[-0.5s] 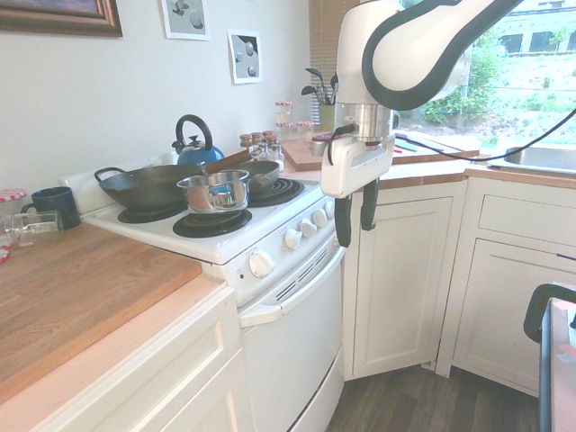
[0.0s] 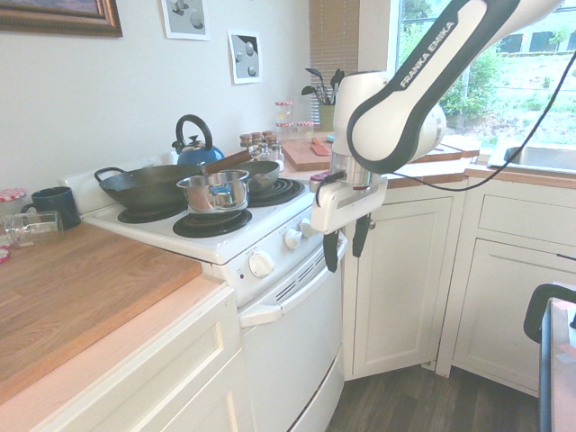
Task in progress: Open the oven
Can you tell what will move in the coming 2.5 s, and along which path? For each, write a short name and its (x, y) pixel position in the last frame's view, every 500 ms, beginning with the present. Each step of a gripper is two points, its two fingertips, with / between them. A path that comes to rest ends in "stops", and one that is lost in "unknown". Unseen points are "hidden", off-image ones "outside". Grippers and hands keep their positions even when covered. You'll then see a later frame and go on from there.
white oven door: (295, 335) (295, 335) (295, 335) (306, 337) (325, 340) (344, 343)
robot gripper: (332, 272)/(356, 257) (307, 281)/(328, 264) (295, 289)/(315, 273) (319, 292)/(336, 276) (360, 290)/(373, 274) (401, 289)/(410, 273)

